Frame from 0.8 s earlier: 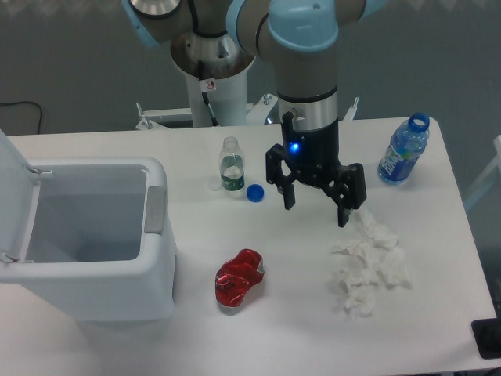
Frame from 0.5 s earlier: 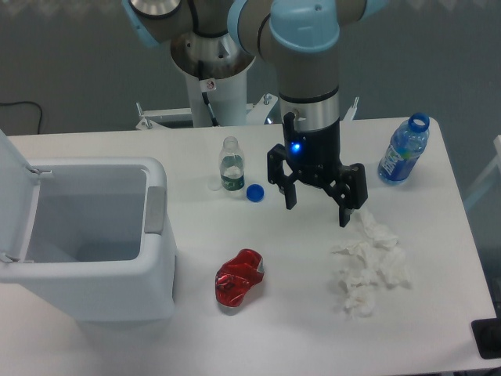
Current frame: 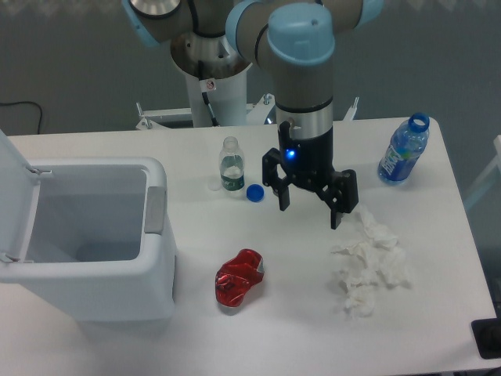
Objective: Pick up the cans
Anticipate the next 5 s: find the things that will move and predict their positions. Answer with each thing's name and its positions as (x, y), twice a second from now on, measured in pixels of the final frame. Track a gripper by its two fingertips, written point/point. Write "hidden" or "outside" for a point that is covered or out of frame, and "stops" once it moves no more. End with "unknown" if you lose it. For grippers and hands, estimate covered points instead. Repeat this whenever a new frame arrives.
crushed red can: (239, 277) (239, 277) (239, 277) (239, 277) (239, 277) (239, 277) (239, 277) (238, 277) (237, 278) (237, 280) (269, 274)
gripper: (335, 226)/(287, 209) (313, 235)/(270, 216) (288, 243)/(250, 221) (277, 255)/(239, 234) (274, 264)/(238, 243) (271, 271)/(236, 249) (266, 274)/(232, 251) (264, 274)/(231, 251) (261, 274)/(235, 256) (260, 274)/(237, 258) (293, 282)/(267, 263)

